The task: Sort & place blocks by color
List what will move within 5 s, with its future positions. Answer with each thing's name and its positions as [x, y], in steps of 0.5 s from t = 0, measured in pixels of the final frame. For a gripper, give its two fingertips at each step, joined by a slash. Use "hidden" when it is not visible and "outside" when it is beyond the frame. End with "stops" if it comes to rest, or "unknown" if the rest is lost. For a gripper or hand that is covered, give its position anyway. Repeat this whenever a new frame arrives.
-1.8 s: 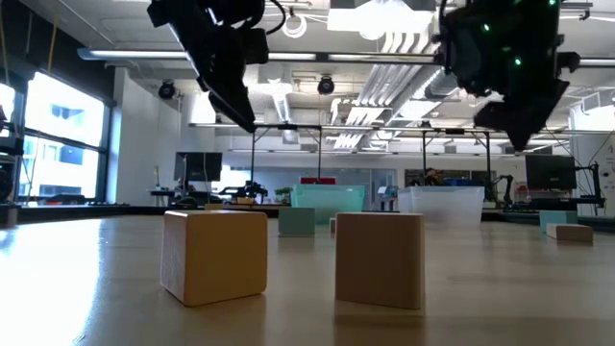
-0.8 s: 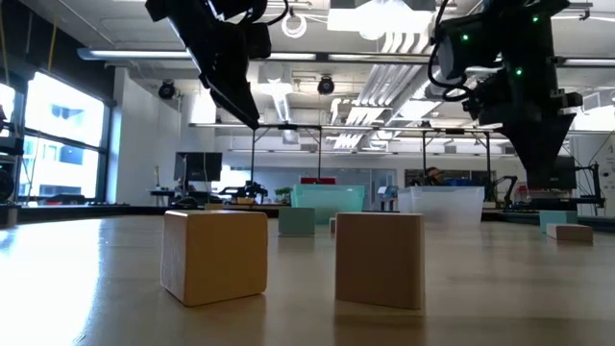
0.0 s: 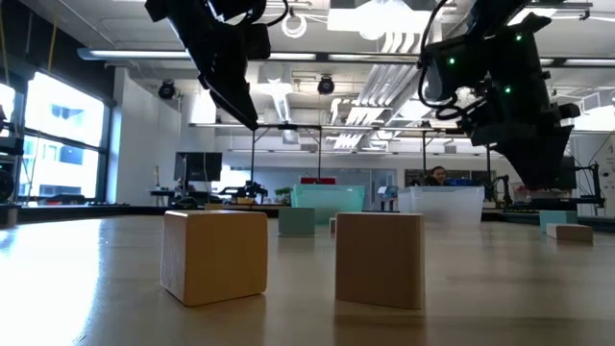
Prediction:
teal block: [558, 223] [558, 223] [558, 223] [550, 209] [525, 189] [471, 138] [418, 86] [375, 45] hidden hidden hidden
robot's left gripper: [256, 128]/[255, 121] [256, 127]/[255, 121] [255, 128]/[254, 122] [255, 128]/[255, 122] [258, 126]/[259, 119] [262, 124]/[263, 117] [261, 125]/[263, 120] [285, 106]/[284, 100] [325, 50]/[326, 39] [340, 8]/outside [342, 1]/outside
robot's right gripper: [536, 191]/[552, 182] [547, 210]/[561, 197] [555, 233]/[563, 219] [562, 226]/[565, 220] [516, 188]/[521, 186] [443, 139]/[448, 143] [394, 86]/[395, 93] [368, 26]/[367, 36] outside outside outside

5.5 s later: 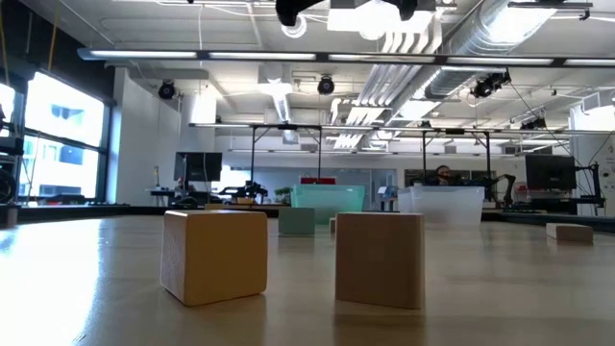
teal block: hidden hidden hidden [312, 20] [235, 44] [142, 56] [70, 53] hidden hidden hidden hidden
robot's left gripper: outside outside outside [325, 44]/[325, 40] [253, 53]/[251, 47] [152, 70]/[146, 63] [33, 59]/[18, 47] outside outside outside outside
robot's right gripper: outside outside outside outside outside/[350, 2] outside/[349, 3] [334, 12]/[342, 34] [300, 31]/[312, 52] [309, 103]/[329, 118] [323, 160]/[348, 171] [325, 188]/[353, 195]

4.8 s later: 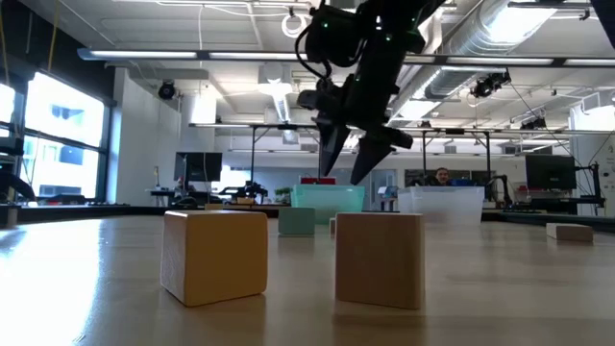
flat wooden block: [347, 226] [347, 226] [350, 226] [354, 203] [361, 163] [398, 146] [420, 164] hidden hidden hidden hidden
robot's left gripper: outside outside outside outside [3, 71]/outside [145, 81]/[144, 87] [175, 106]/[181, 117] [204, 129]/[212, 135] [214, 145]/[223, 146] [216, 174]/[224, 177] [218, 173]/[225, 176]
robot's right gripper: [324, 177]/[351, 186] [328, 206]/[357, 210] [334, 232]/[359, 233] [348, 228]/[356, 228] [348, 167]/[355, 167] [391, 142]/[397, 139] [414, 170]/[420, 167] [426, 185]/[432, 183] [426, 201]/[431, 200] [424, 202]/[435, 199] [419, 181]/[430, 179]

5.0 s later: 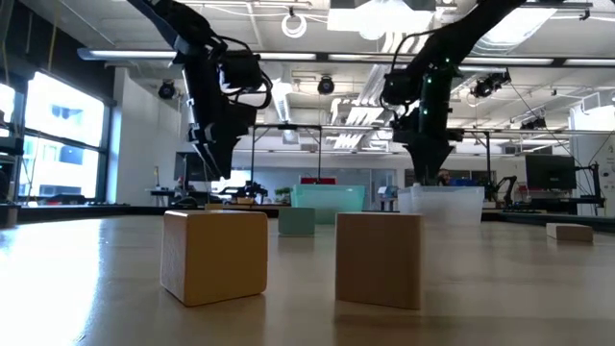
small yellow block: [215, 216] [215, 216] [215, 216] [222, 210] [234, 199] [283, 159] [315, 136] [318, 157] [313, 170] hidden hidden
robot's left gripper: [218, 173]/[225, 176] [209, 174]/[218, 176] [205, 198]/[213, 202] [210, 208]/[215, 212] [218, 205]/[221, 207] [278, 159]/[282, 158] [314, 132]/[318, 131] [317, 152]/[320, 151] [308, 167]/[312, 166] [301, 171]/[307, 170] [289, 142]/[294, 139]
robot's right gripper: [419, 181]/[430, 179] [418, 173]/[430, 171] [415, 172]/[426, 171] [415, 172]/[425, 171] [412, 167]/[422, 165] [408, 143]/[417, 143] [403, 141]/[414, 141] [391, 135]/[402, 138] [384, 120]/[397, 127] [381, 100]/[394, 112] [370, 84]/[377, 98]

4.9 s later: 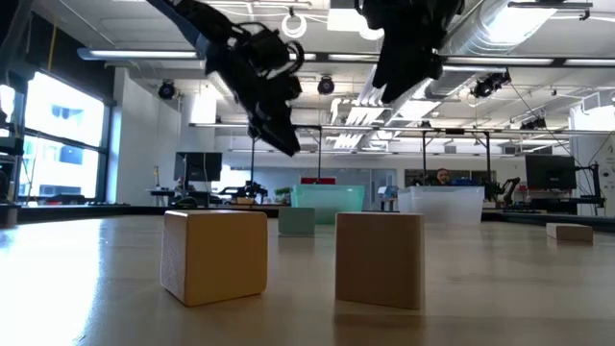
robot's left gripper: [292, 153]/[297, 150] [263, 98]/[263, 91] [235, 68]/[234, 59] [229, 72]/[228, 65] stops
robot's right gripper: [376, 89]/[384, 103] [338, 37]/[342, 59] outside outside outside outside/[313, 43] [401, 59]/[320, 96] [434, 138]/[341, 150] [414, 215]/[324, 204] [415, 226]/[324, 217] [403, 293]/[323, 268]

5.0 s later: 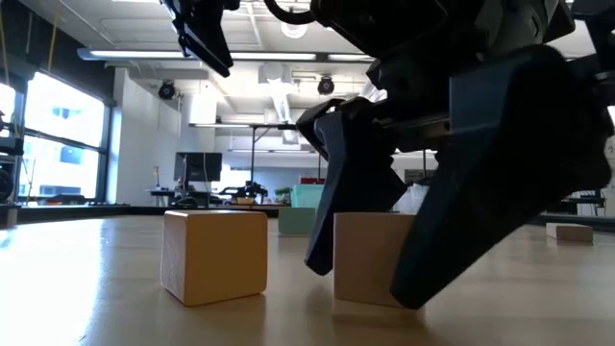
wooden cube: [378, 259] [367, 251] [373, 196] [392, 134] [413, 129] [433, 147] [439, 165] [444, 180] hidden hidden hidden
robot's left gripper: [227, 74]/[230, 67] [227, 74]/[230, 67] [228, 73]/[230, 67] [230, 72]/[230, 67] [237, 77]/[236, 72] [248, 71]/[247, 66] [254, 87]/[252, 84] [258, 102]/[260, 100] [261, 98]/[265, 97] [268, 94]/[272, 90] [286, 89]/[286, 80]
robot's right gripper: [403, 293]/[323, 268] [371, 282]/[331, 270] [365, 210]/[356, 205] [380, 149]/[379, 141] [402, 126]/[409, 119] [425, 159]/[433, 155] [432, 175]/[441, 175] [435, 190]/[444, 189] [438, 189]/[449, 188] [429, 152]/[440, 154] [423, 124]/[434, 127]

